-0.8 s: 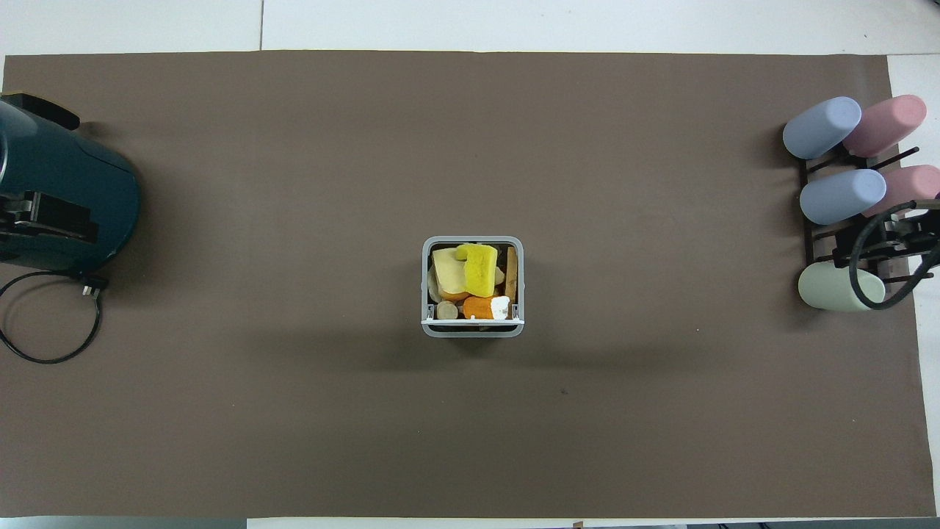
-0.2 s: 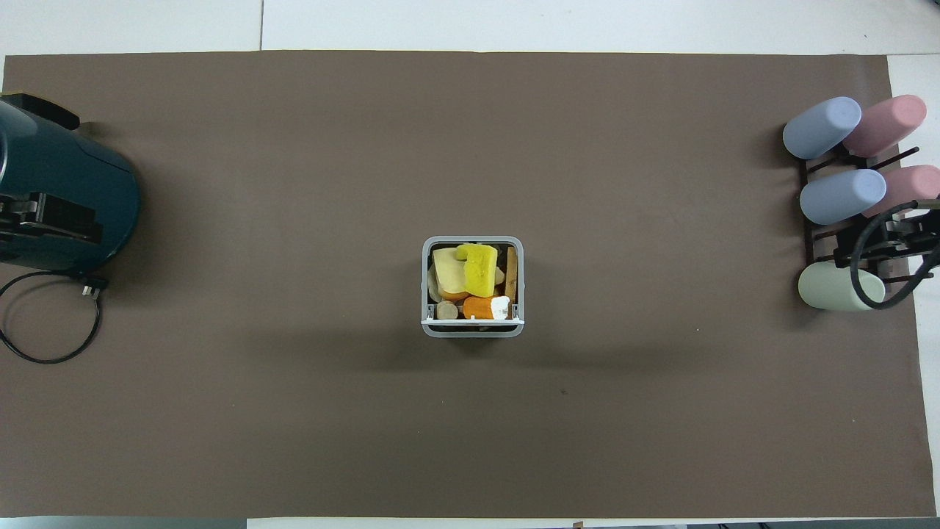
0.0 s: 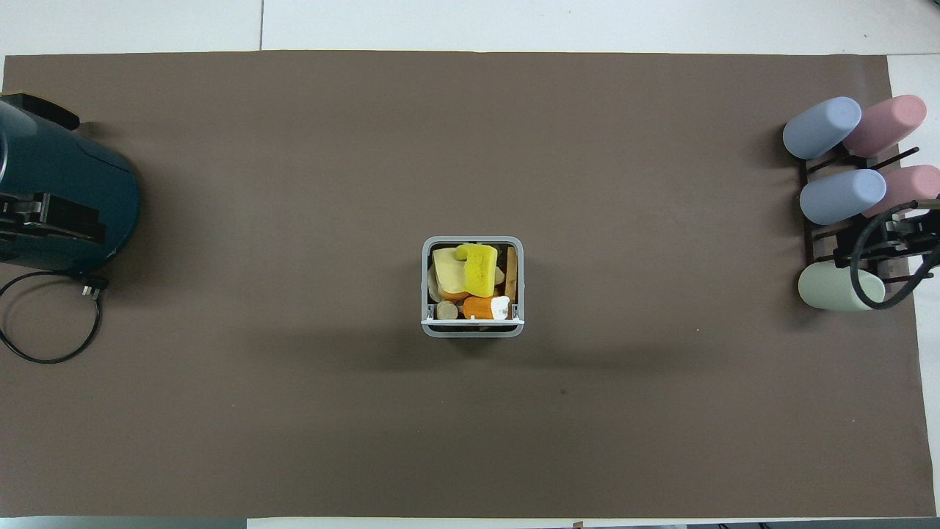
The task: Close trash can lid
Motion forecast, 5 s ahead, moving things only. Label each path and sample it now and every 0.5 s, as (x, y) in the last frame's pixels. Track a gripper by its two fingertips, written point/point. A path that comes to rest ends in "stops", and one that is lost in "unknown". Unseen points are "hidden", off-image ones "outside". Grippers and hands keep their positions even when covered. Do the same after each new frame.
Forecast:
white trash can lid: (473, 322) (473, 322) (473, 322) (473, 314) (473, 297) (473, 287) stops
left gripper: (100, 219)/(106, 238) (327, 288)/(324, 307) (431, 320)/(428, 333) (480, 314)/(477, 323) (498, 284)/(496, 293) (514, 266)/(512, 275) (505, 271)/(504, 281) (458, 271)/(456, 283) (328, 241)/(327, 254) (207, 221)/(208, 238) (118, 216)/(123, 235)

